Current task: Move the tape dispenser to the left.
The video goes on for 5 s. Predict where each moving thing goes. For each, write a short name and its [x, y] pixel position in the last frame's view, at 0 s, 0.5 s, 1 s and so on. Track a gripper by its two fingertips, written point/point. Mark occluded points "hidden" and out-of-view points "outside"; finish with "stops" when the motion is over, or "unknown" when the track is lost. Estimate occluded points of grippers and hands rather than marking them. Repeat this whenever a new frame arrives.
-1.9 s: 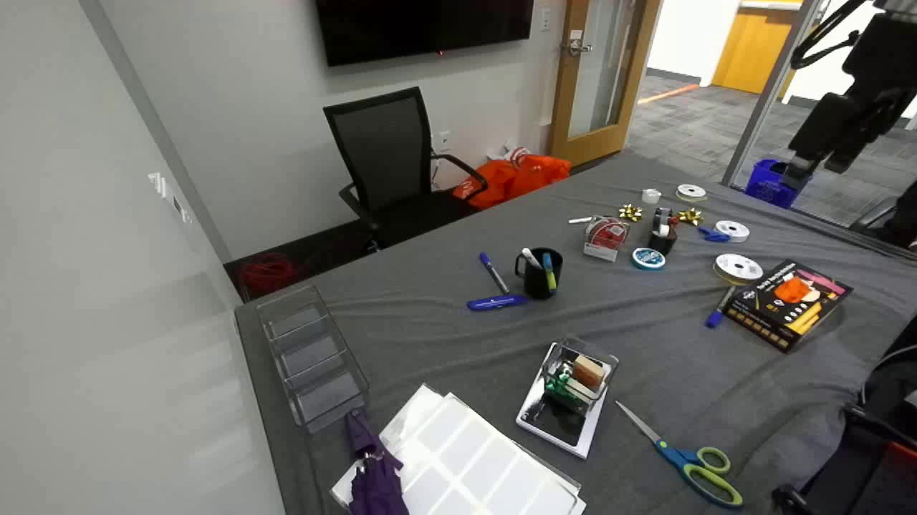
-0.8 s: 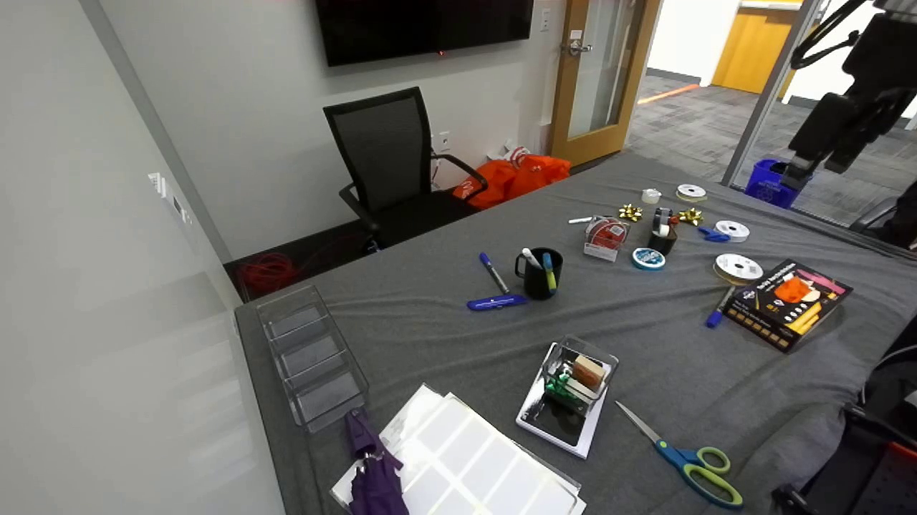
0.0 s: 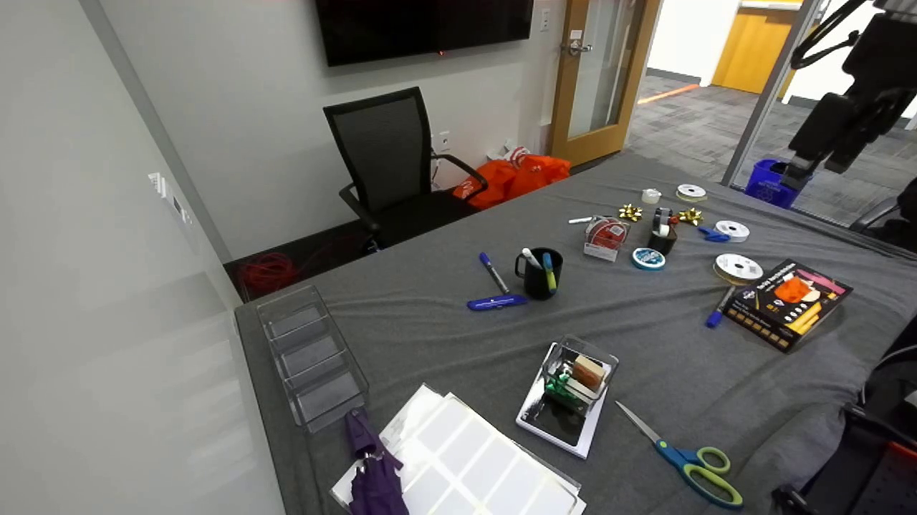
gripper: [831, 165]/[792, 182] [830, 173]/[782, 184] [798, 179]/[736, 174] [798, 177]/[736, 173] [771, 172]/[714, 162] [744, 166]/[694, 152] [727, 169]/[680, 153] [723, 179]/[680, 165] [720, 198]/[680, 186] [696, 208]/[659, 199] [686, 209]/[651, 201]

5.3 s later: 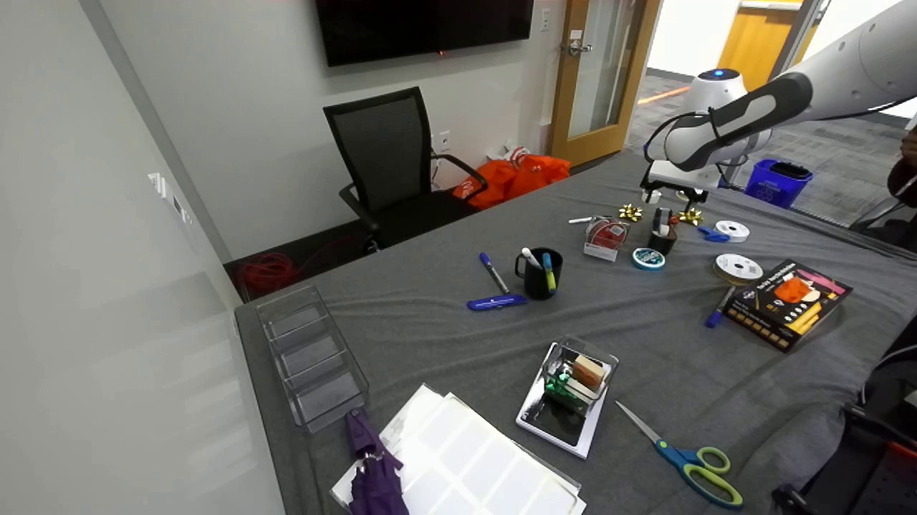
black tape dispenser: [662, 232] [662, 232] [662, 232] [662, 232] [662, 232] [663, 232] [665, 232] [667, 229] [672, 231] [673, 238] [672, 248]
gripper: [686, 209]/[651, 201] [691, 212]/[655, 207] [682, 237]/[648, 229] [674, 249]/[641, 239] [682, 248]/[649, 238] [680, 246]/[652, 238] [677, 245]/[653, 238] [681, 243]/[656, 236] [684, 243]/[659, 236] [693, 244]/[666, 238] [695, 262]/[669, 260]

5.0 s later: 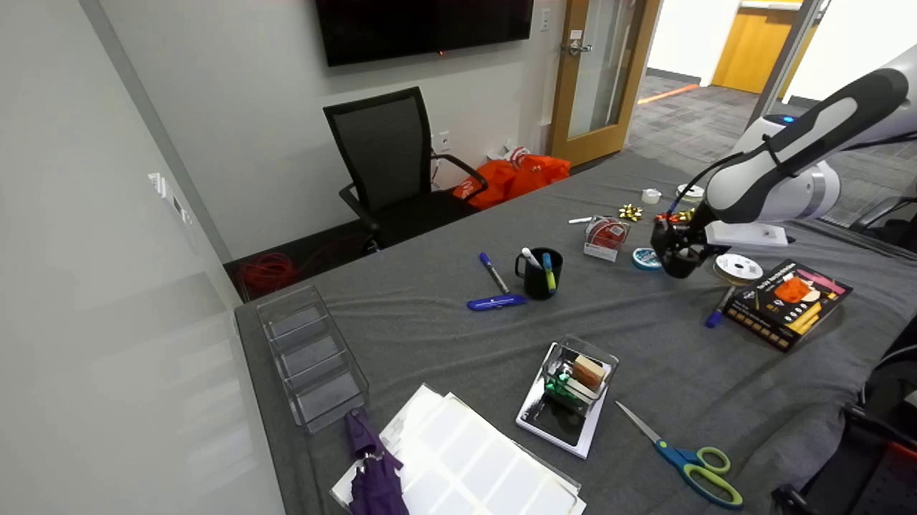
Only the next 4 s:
black tape dispenser: [672, 248] [670, 258] [668, 269] [658, 294] [666, 303] [673, 315] [677, 323] stops
gripper: [695, 262]/[669, 260] [696, 266]/[669, 265] [692, 280]/[666, 283] [682, 302]/[660, 310] [690, 311]/[670, 322] [697, 322]/[678, 335] [708, 330]/[685, 342] [718, 312]/[690, 327] [720, 301]/[695, 317]

